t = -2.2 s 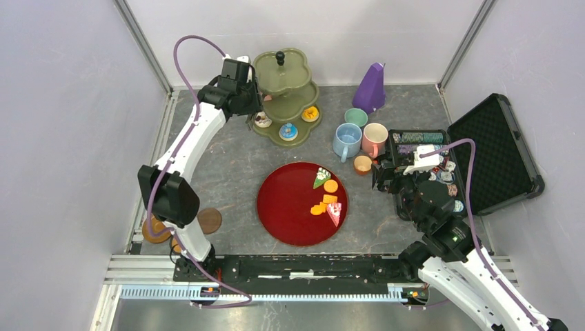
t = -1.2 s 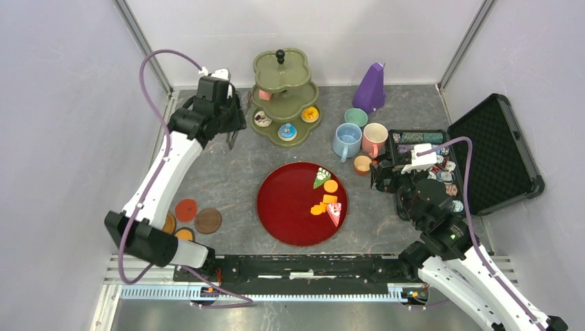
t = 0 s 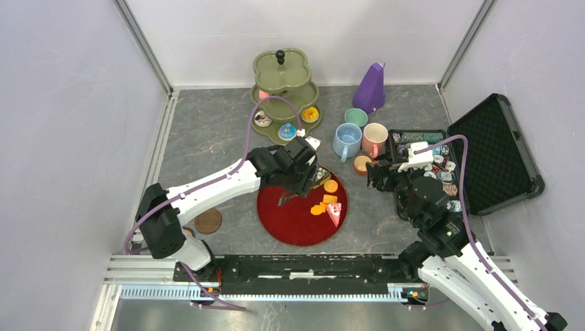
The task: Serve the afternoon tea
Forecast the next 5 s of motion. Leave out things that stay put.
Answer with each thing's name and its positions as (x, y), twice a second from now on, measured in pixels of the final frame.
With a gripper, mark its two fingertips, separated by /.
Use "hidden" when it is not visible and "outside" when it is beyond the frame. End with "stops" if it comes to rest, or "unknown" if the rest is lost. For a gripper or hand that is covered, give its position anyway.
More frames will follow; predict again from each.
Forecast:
metal tongs: (303, 188) (304, 189) (300, 186) (283, 154) (277, 124) (277, 123) (268, 128) (275, 161) (296, 199) (312, 227) (317, 226)
green cake slice: (321, 177) (321, 177) (315, 172) (301, 133) hidden hidden hidden (278, 106) stops
robot's left gripper: (294, 185)/(308, 191) (298, 188)/(308, 193) (294, 184)/(301, 188) (275, 152)/(285, 156) (268, 123)/(278, 126) (270, 124)/(279, 127) (262, 126)/(272, 129) (274, 154)/(283, 159) (295, 204)/(302, 210) (308, 227)/(317, 231) (311, 228)/(322, 232)

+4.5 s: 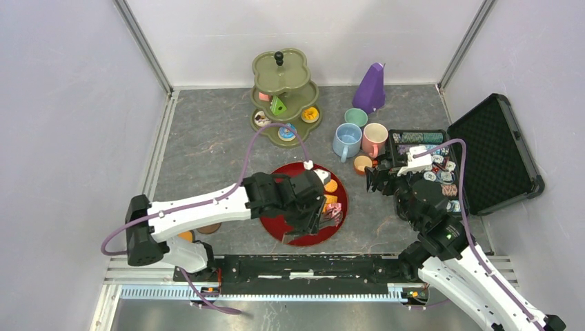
metal tongs: (312, 227) (317, 226) (320, 229) (322, 228) (324, 227) (317, 222) (313, 189) (310, 124) (307, 113) (304, 114) (301, 122)
strawberry cake slice: (335, 213) (335, 213) (335, 213) hidden hidden hidden (334, 174) hidden hidden hidden hidden
robot's left gripper: (307, 227)/(317, 231) (311, 228)/(322, 232) (313, 229)/(324, 232) (313, 230)/(326, 234) (314, 225)/(327, 229) (312, 223)/(321, 227) (307, 185)/(316, 188) (312, 124)/(321, 126) (301, 109)/(310, 111) (296, 108)/(305, 112) (301, 111)/(314, 115)

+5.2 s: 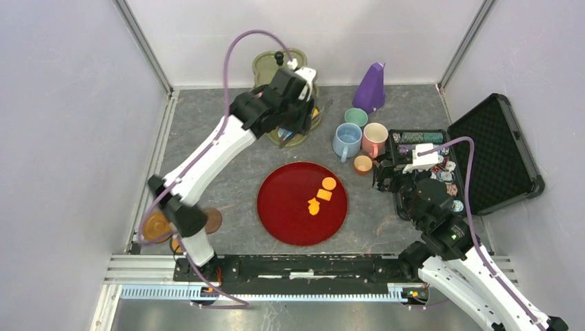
metal tongs: (300, 126) (290, 191) (296, 217) (302, 226) (301, 225) (291, 202) (272, 144) (265, 99) (264, 98) (260, 102) (270, 151)
orange fish-shaped cookie: (314, 207) (314, 207) hidden hidden hidden hidden hidden (274, 73) (272, 77) stops
robot's left gripper: (296, 122)/(310, 127) (275, 194)/(288, 198) (288, 223)/(304, 227) (291, 224)/(306, 228) (295, 224)/(304, 226) (286, 207)/(294, 210) (264, 142)/(273, 144) (260, 96)/(269, 97) (259, 97)/(269, 97) (250, 95)/(267, 96) (252, 147)/(269, 151)
robot's right gripper: (374, 162)/(403, 158) (368, 160)/(397, 156) (365, 165)/(394, 160) (369, 168)/(398, 163) (369, 170)/(398, 164) (367, 169)/(395, 164) (363, 163)/(391, 158) (365, 158)/(394, 154) stops

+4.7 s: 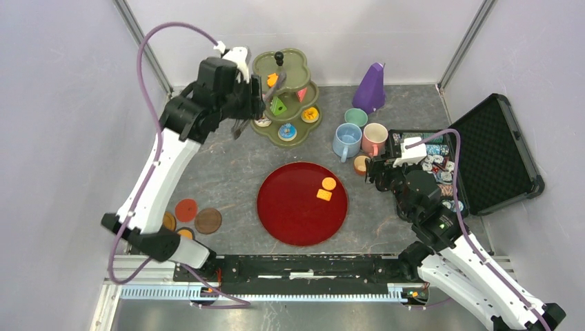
metal tongs: (256, 104) (281, 190) (306, 219) (317, 217) (315, 219) (314, 217) (314, 211) (312, 207) (310, 209) stops
robot's left gripper: (247, 105)/(266, 106) (272, 189)/(287, 195) (297, 213)/(314, 220) (306, 210)/(322, 217) (309, 215)/(319, 220) (309, 213)/(318, 217) (302, 207)/(318, 212) (300, 205)/(315, 211) (301, 206)/(314, 212) (300, 207)/(313, 213) (299, 206)/(307, 210)
robot's right gripper: (366, 158)/(395, 154) (363, 159)/(392, 155) (365, 164)/(393, 158) (371, 169)/(400, 162) (371, 170)/(400, 164) (371, 170)/(399, 164) stops

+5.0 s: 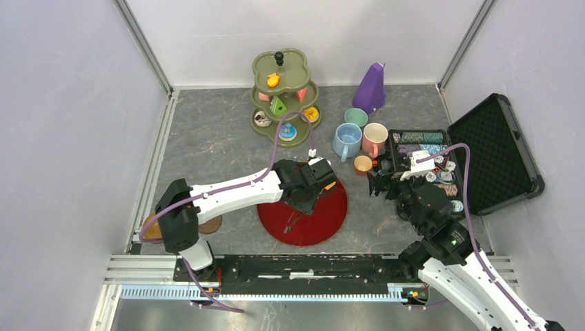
metal tongs: (306, 209) (302, 143) (295, 106) (287, 99) (289, 99) (282, 95) (268, 140) (290, 202) (303, 206) (301, 203) (299, 199)
orange rectangular biscuit: hidden (316, 99) hidden hidden hidden (294, 79) stops
robot's left gripper: (298, 206)/(307, 210) (297, 148)/(307, 151) (295, 98)/(305, 100) (282, 93)/(292, 94) (281, 95)/(294, 96) (276, 90)/(291, 92) (261, 144)/(274, 147) (287, 204)/(298, 212) (296, 205)/(308, 215) (301, 201)/(312, 210) (304, 200)/(312, 206)

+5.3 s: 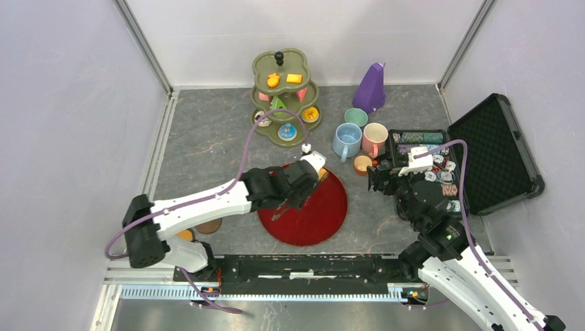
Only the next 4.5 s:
metal tongs: (297, 197) (270, 137) (249, 89) (256, 84) (248, 85) (241, 86) (240, 118) (266, 184) (291, 219) (298, 223)
orange round biscuit: (322, 174) (284, 108) (255, 55) (264, 55) (265, 59) (266, 62) stops
robot's left gripper: (294, 191)/(303, 197) (244, 129)/(254, 131) (247, 86)/(257, 86) (253, 81)/(263, 81) (251, 83)/(263, 84) (247, 78)/(261, 78) (230, 114)/(245, 116) (274, 194)/(285, 199) (288, 211)/(299, 214) (282, 221)/(302, 225)
robot's right gripper: (368, 166)/(396, 162) (365, 165)/(393, 161) (368, 165)/(396, 161) (368, 165)/(397, 161) (368, 165)/(397, 161) (367, 165)/(396, 161) (365, 164)/(394, 160) (358, 164)/(385, 158) (358, 168)/(385, 162) (356, 177)/(382, 171)

